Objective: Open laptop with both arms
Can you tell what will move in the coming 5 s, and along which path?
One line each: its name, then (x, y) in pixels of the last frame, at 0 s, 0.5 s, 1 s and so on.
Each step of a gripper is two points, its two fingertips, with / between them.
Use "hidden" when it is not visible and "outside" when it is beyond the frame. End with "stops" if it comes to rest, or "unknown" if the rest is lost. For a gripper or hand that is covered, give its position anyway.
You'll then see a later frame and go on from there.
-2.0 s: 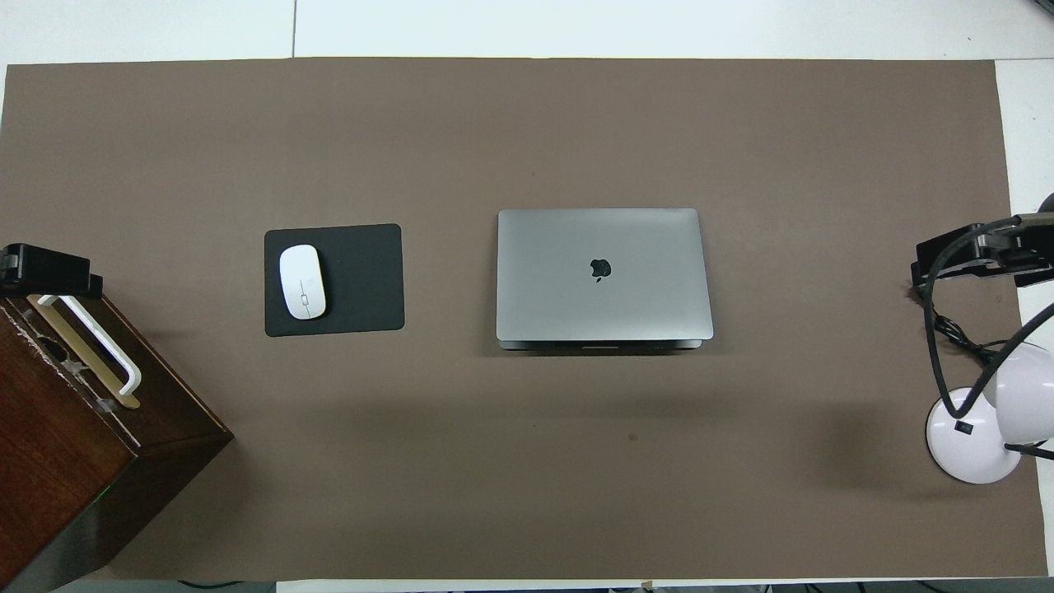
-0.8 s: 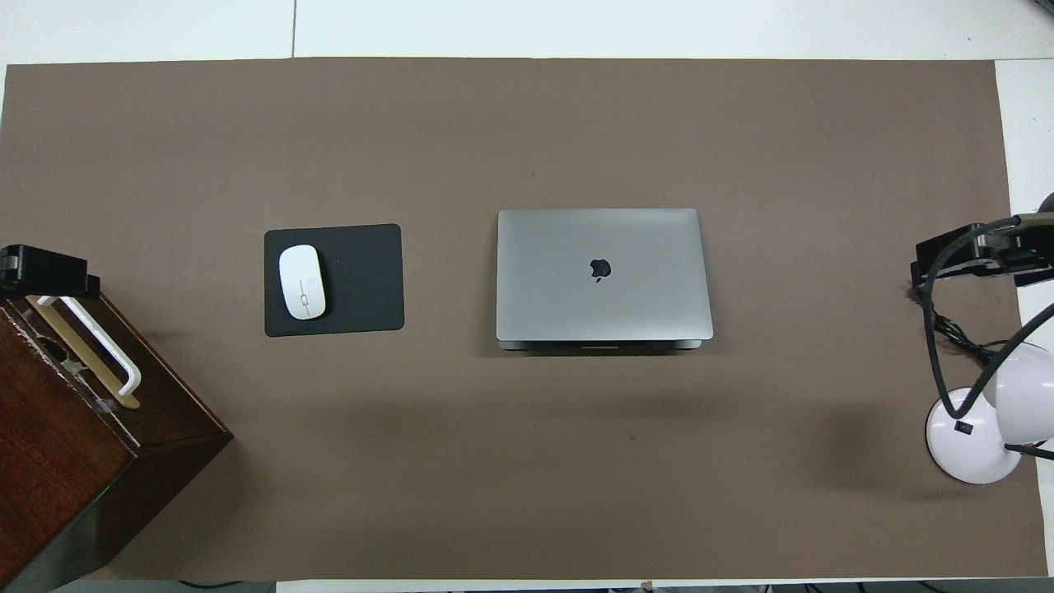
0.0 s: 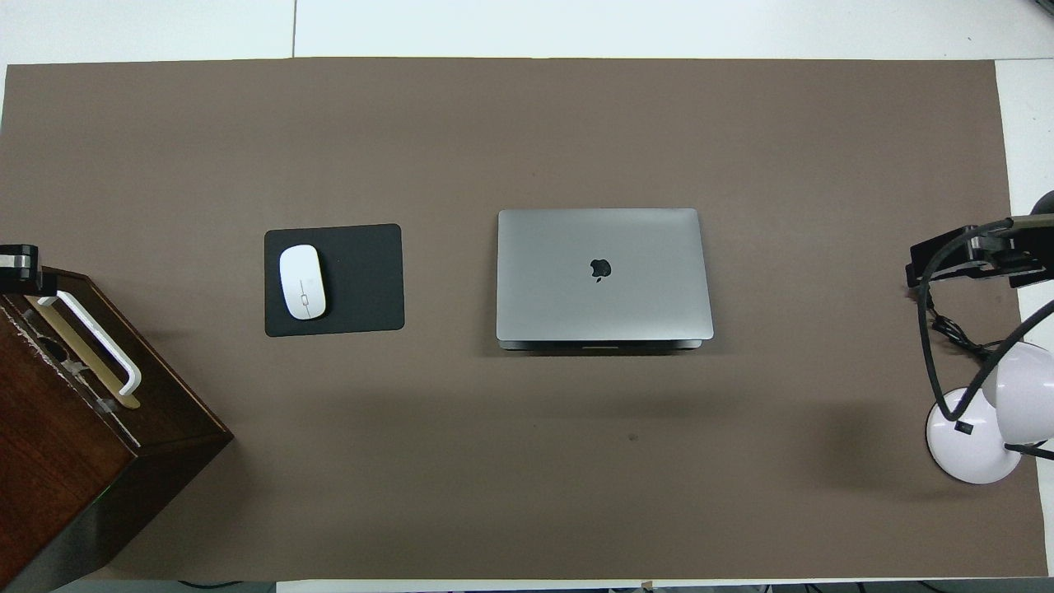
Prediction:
robot's left gripper: (42, 283)/(41, 283) (67, 267)/(66, 267) (157, 296)/(156, 296) (249, 337)/(248, 336) (328, 358)/(328, 358) (390, 363)/(390, 362) (445, 361)/(444, 361) (466, 357)/(465, 357) (489, 341)/(488, 340) (496, 329)/(495, 329) (500, 323)/(500, 323)
robot's right gripper: (1011, 274)/(914, 274) (1003, 276)/(907, 277) (988, 280)/(893, 283) (973, 289)/(879, 294) (961, 301)/(869, 307) (946, 307)/(854, 316) (928, 326)/(840, 336) (858, 338)/(776, 358) (823, 353)/(746, 379) (791, 372)/(719, 402) (767, 386)/(699, 421)

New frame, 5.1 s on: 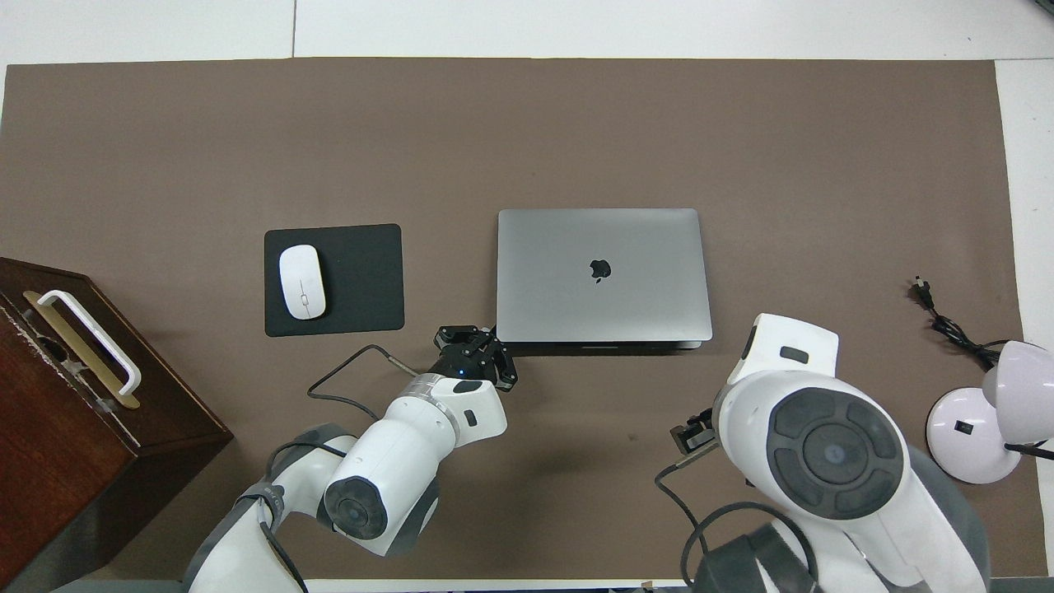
robot's right gripper: (768, 387)/(699, 421) (760, 386)/(693, 420) (745, 397)/(679, 432) (749, 403)/(682, 439) (763, 400)/(693, 437) (761, 398)/(690, 435) (759, 396)/(688, 433) (724, 371)/(659, 409) (675, 351)/(624, 392) (659, 332)/(613, 372) (660, 318)/(615, 356)

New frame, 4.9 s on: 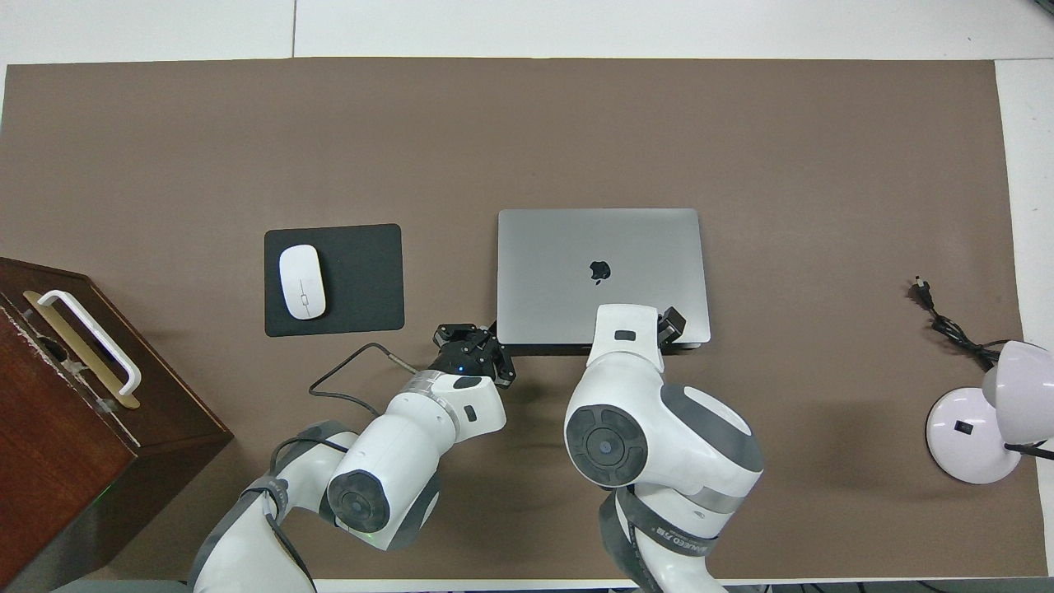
silver laptop: (604, 278) (604, 278) (604, 278) (604, 278) (604, 278) (606, 278) (606, 277) (606, 271) (605, 264) stops
robot's right gripper: (659, 320)/(614, 359) (661, 316)/(616, 355) (658, 317)/(614, 355) (654, 306)/(609, 345) (655, 303)/(610, 342) (669, 268)/(622, 309) (686, 227)/(636, 272) (699, 188)/(646, 234) (727, 145)/(669, 192) (739, 135)/(679, 179) (745, 127)/(683, 171)

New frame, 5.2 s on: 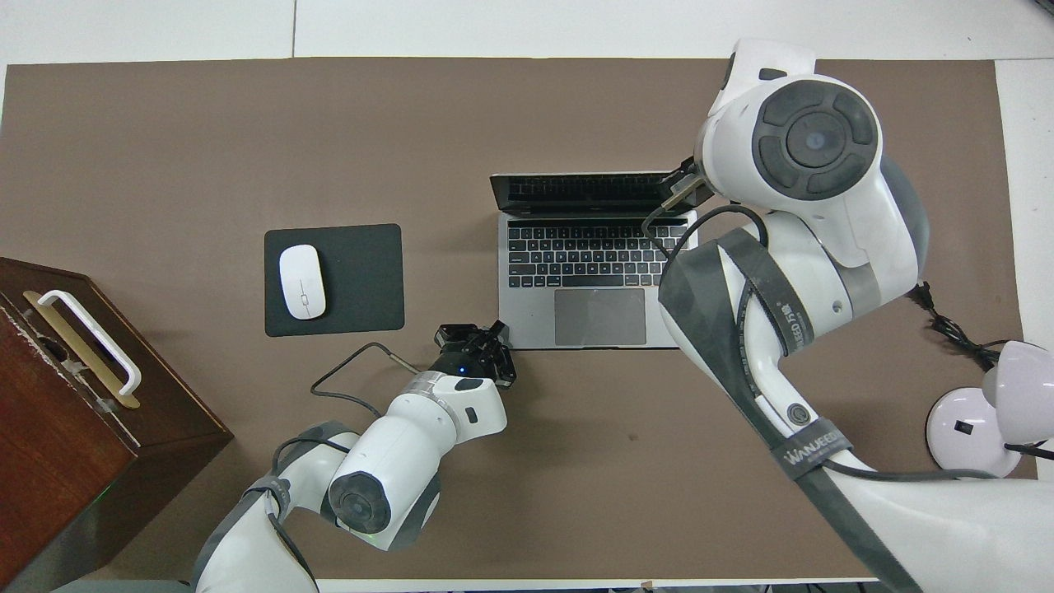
robot's left gripper: (499, 323)/(499, 322) (499, 323)/(499, 322) (499, 323)/(499, 322) (499, 322)/(499, 322) (522, 319)/(521, 318) (525, 312)/(524, 312) (513, 318)/(513, 317) (465, 310)/(465, 310) (387, 327)/(386, 326) (293, 328)/(292, 327) (184, 343)/(184, 343)
robot's right gripper: (744, 131)/(679, 175) (760, 165)/(689, 206) (814, 218)/(736, 254) (908, 281)/(817, 297) (937, 300)/(843, 309) (955, 293)/(862, 295) (965, 282)/(872, 282) (984, 283)/(891, 280) stops

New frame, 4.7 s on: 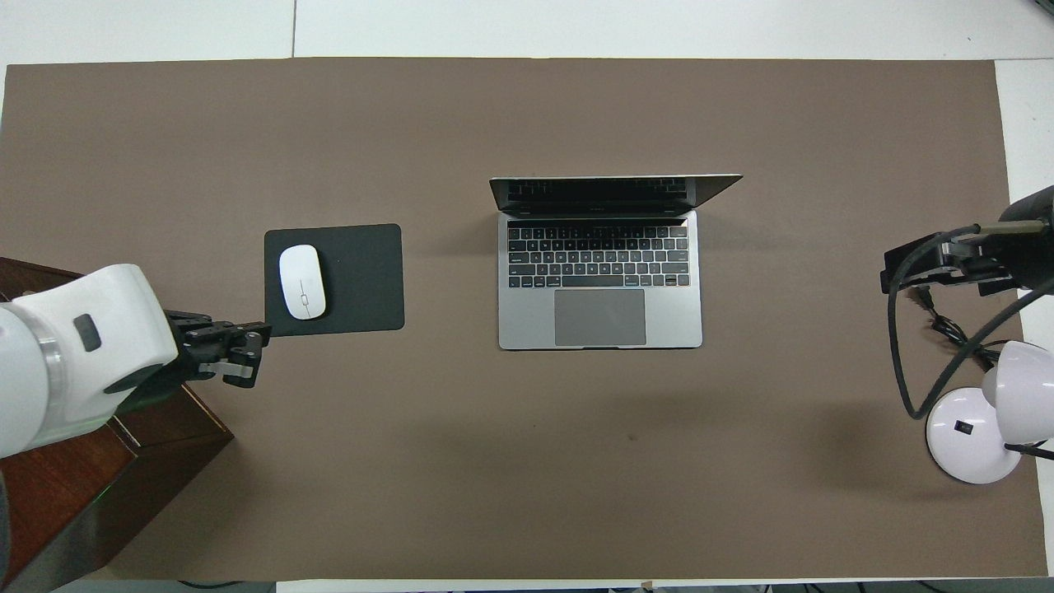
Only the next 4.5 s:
robot's left gripper: (263, 331)/(263, 331) (162, 350)/(161, 350) (134, 370)/(122, 367) (134, 380)/(49, 359) (77, 371)/outside (38, 355)/outside (24, 323)/outside (44, 302)/outside (54, 306)/outside (66, 316)/outside

